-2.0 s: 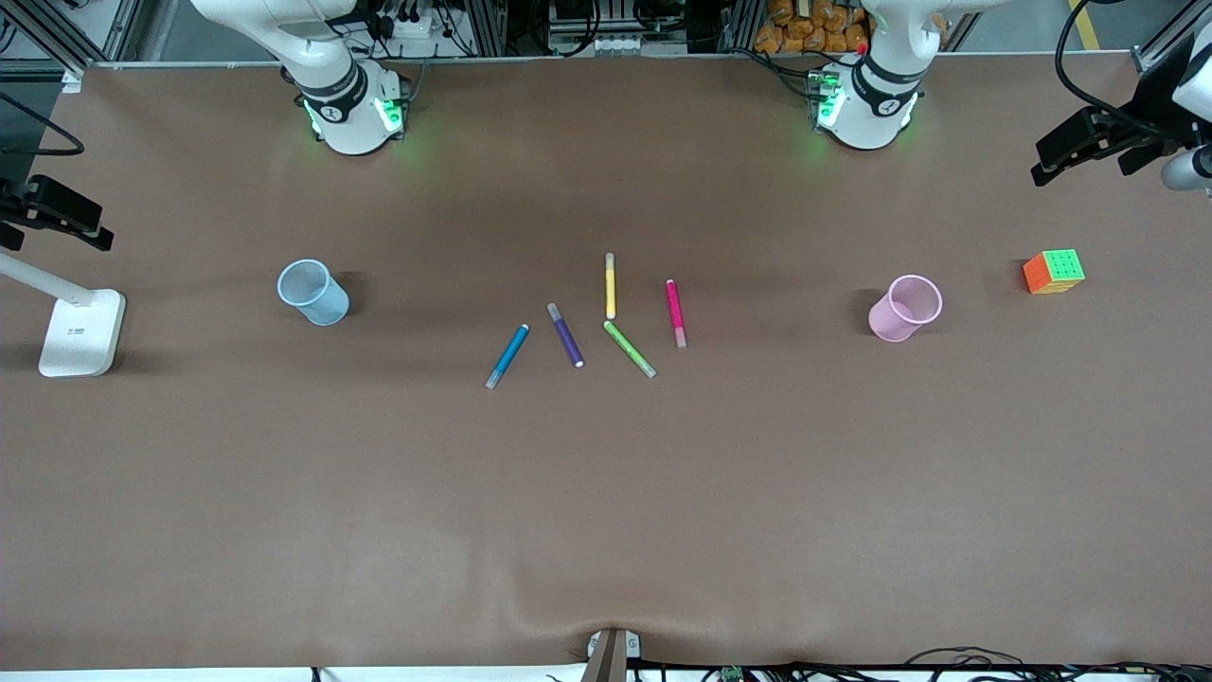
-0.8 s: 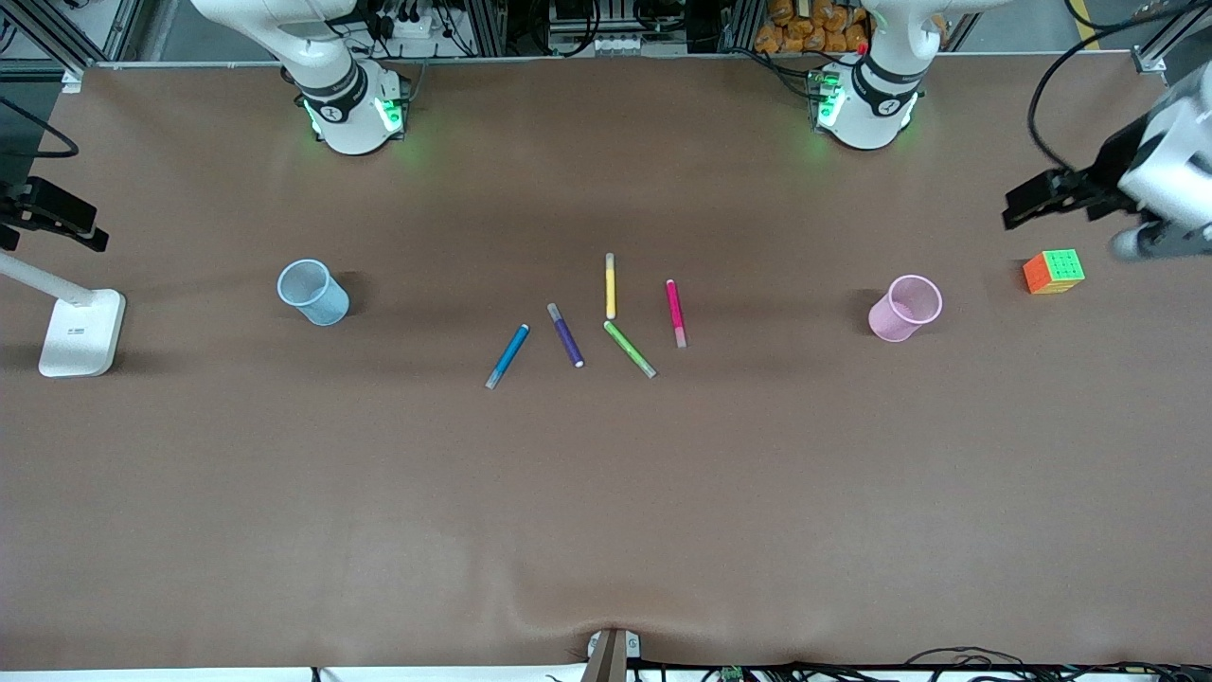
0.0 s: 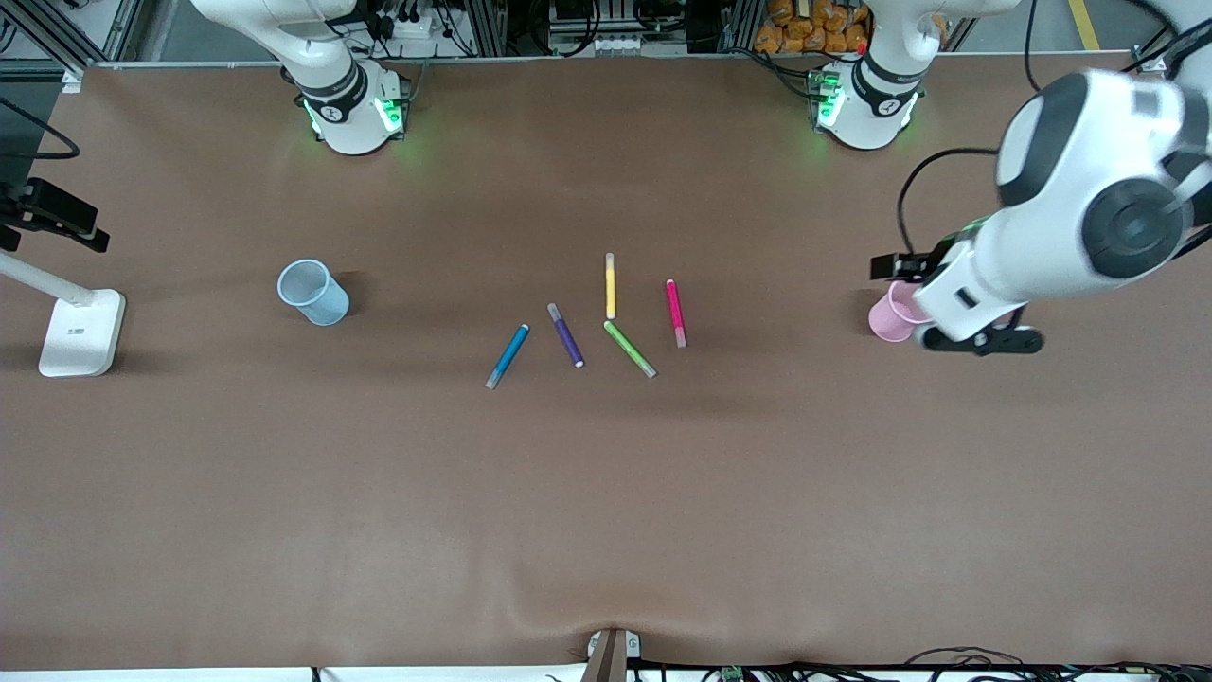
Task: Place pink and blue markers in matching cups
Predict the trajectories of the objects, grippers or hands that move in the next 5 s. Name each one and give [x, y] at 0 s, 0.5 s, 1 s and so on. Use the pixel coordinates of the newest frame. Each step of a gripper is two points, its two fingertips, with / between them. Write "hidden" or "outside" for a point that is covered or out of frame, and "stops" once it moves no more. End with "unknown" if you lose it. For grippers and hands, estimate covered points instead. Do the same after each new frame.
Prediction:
pink marker: [676, 313] [676, 313] [676, 313] [676, 313] [676, 313] [676, 313] [676, 313] [676, 313] [676, 313] [678, 314] [716, 316]
robot's left gripper: [883, 278]/[952, 279] [841, 297]/[904, 299] [773, 310]/[831, 309] [700, 319]/[753, 312] [669, 334]/[715, 323] [672, 334]/[705, 326] [669, 332]/[696, 324] [671, 334]/[693, 327] [672, 337]/[687, 332] [675, 336]/[683, 333] [710, 337]/[719, 334]
robot's right gripper: [20, 244]/[103, 244] [21, 244]/[104, 244] [21, 244]/[104, 245] [28, 250]/[110, 251] [40, 260]/[120, 261] [59, 275]/[136, 275] [86, 304]/[155, 307] [133, 318]/[195, 326] [229, 332]/[285, 348] [331, 328]/[381, 352] [442, 321]/[487, 351]

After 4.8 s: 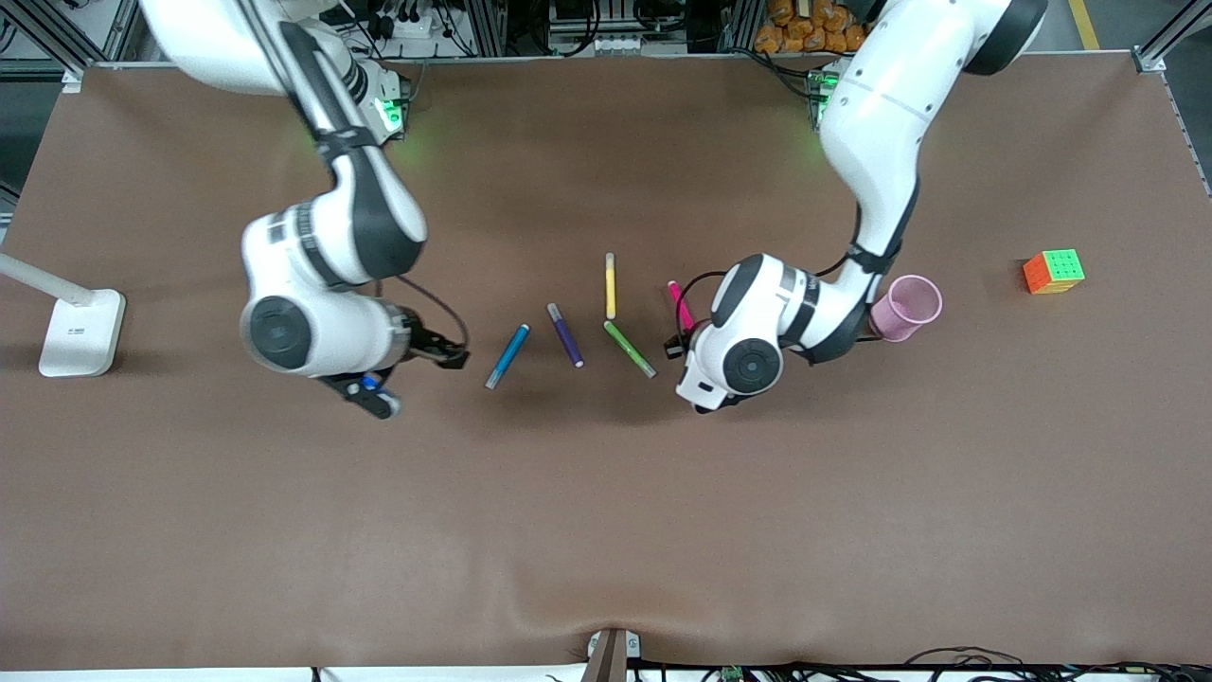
pink marker: [687, 314] [770, 318] [843, 317] [905, 313] [932, 308] [938, 310] [927, 316] stops
blue marker: [508, 356] [508, 356] [508, 356] [508, 356] [508, 356] [485, 347] [406, 326] [343, 287] [317, 286] [309, 286] [305, 287]
robot's left gripper: [687, 336]/[696, 333] [776, 343]/[786, 339] [877, 350]/[887, 344] [917, 338]/[927, 333] [938, 323]/[948, 319] [949, 329]/[959, 325] [938, 335]/[947, 332] [940, 330]/[949, 327] [940, 324]/[949, 321] stops
robot's right gripper: [412, 321]/[459, 349] [456, 337]/[496, 365] [474, 367]/[500, 384] [476, 371]/[500, 386] [483, 377]/[495, 385] [483, 373]/[491, 377] [402, 366]/[412, 365] [346, 322]/[354, 317] [331, 305]/[335, 297] [330, 298]/[330, 289] [317, 292]/[318, 282]

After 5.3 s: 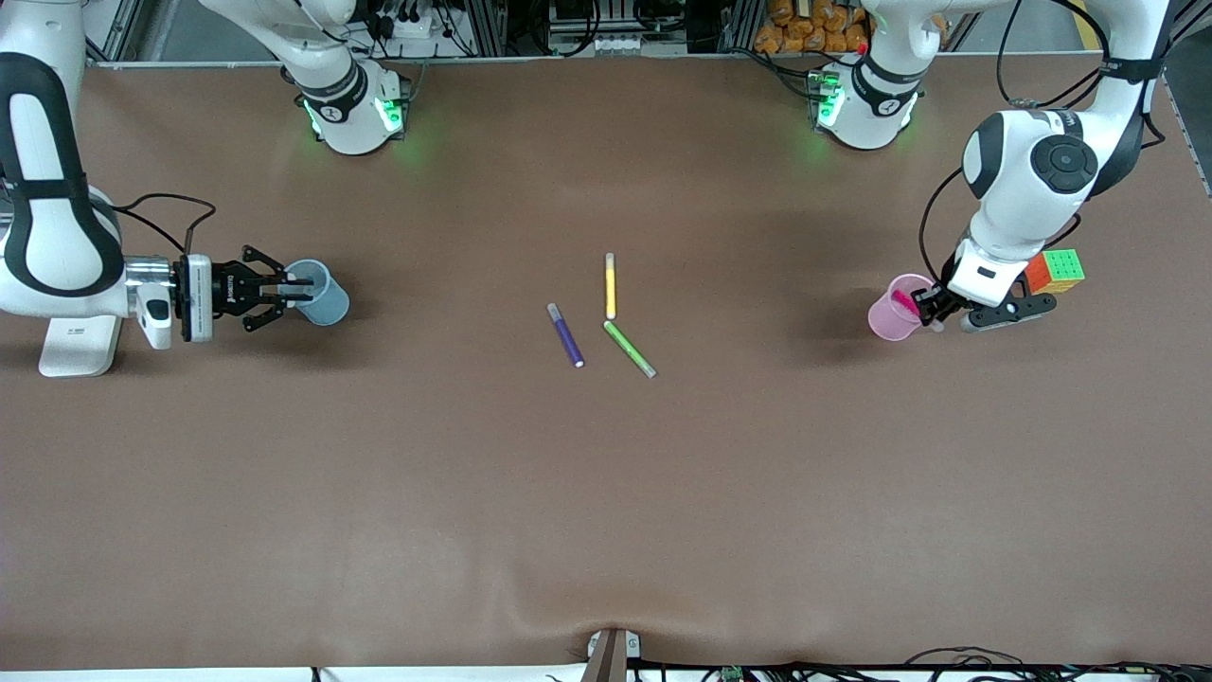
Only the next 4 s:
robot's left gripper: [928, 325]/[939, 322] [921, 328]/[967, 316] [945, 316]/[1004, 301] [993, 277]/[1064, 269] [1007, 239]/[1082, 234] [1032, 224]/[1112, 220] [1037, 207]/[1120, 203] [1026, 197]/[1110, 191] [1041, 187]/[1128, 181]
robot's right gripper: [313, 295]/[313, 283] [298, 311]/[298, 261] [233, 312]/[237, 258] [137, 321]/[171, 286] [64, 303]/[133, 303] [24, 280]/[105, 277] [5, 247]/[89, 243] [19, 226]/[101, 222] [25, 226]/[108, 221]

